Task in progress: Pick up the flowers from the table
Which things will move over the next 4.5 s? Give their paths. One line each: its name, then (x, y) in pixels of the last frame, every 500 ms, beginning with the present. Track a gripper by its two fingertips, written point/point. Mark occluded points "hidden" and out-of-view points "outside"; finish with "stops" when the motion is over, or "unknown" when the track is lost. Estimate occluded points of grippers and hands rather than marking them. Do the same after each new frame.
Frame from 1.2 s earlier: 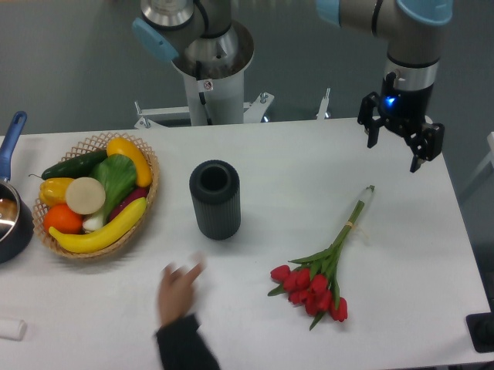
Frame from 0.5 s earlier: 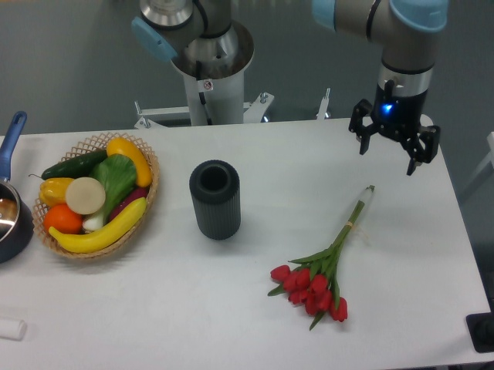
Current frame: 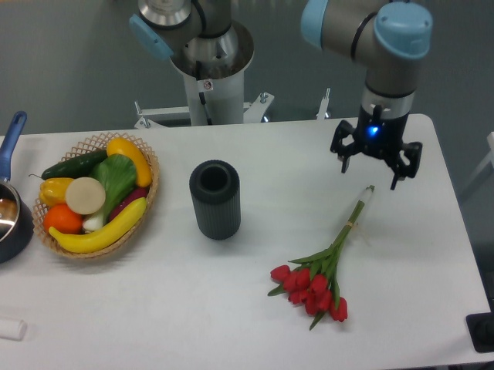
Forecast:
bunch of red tulips: (320, 273) (320, 273) (320, 273) (320, 273) (320, 273) (321, 273) (322, 274) (324, 274) (337, 270) (344, 260)
gripper: (391, 186)/(346, 171) (368, 215)/(325, 202) (360, 234)/(319, 219) (355, 245)/(318, 227) (353, 250)/(317, 231) (350, 251)/(320, 236) (342, 248)/(328, 241) (343, 248)/(336, 244) (359, 245)/(352, 242) (362, 238)/(352, 236)

